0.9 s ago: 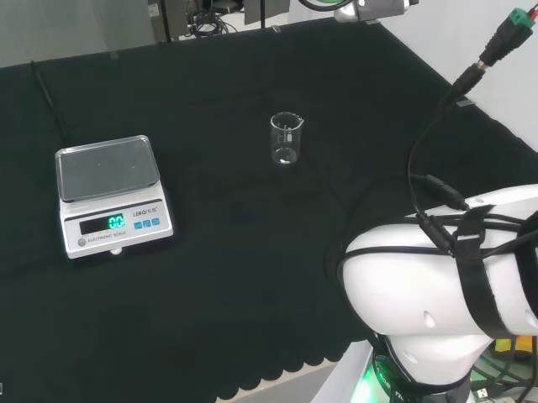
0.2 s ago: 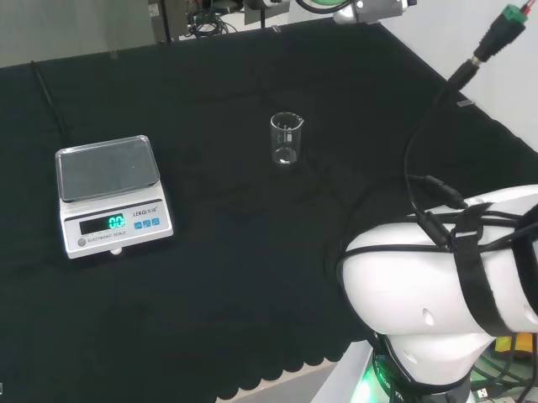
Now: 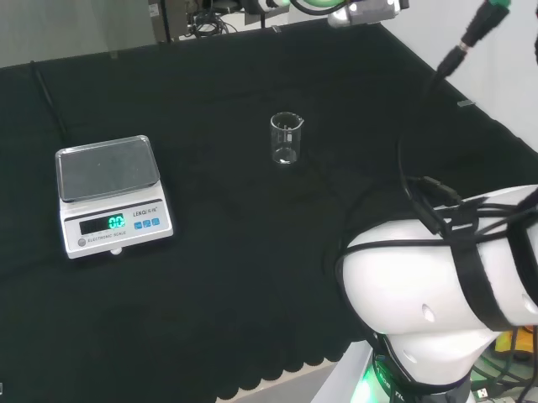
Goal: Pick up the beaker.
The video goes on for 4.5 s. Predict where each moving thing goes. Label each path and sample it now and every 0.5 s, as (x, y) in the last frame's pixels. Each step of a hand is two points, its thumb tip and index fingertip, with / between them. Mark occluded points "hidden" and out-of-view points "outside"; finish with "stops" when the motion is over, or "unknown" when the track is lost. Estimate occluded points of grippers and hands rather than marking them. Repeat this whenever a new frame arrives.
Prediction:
five-fingered robot hand: (250, 10)/(318, 8) (233, 29)/(298, 25) (239, 51)/(301, 46) (252, 79)/(309, 73) (260, 101)/(314, 95) (260, 121)/(312, 114) (263, 135)/(313, 127) (264, 140)/(311, 133) (269, 144)/(305, 138) (274, 148)/(302, 141)

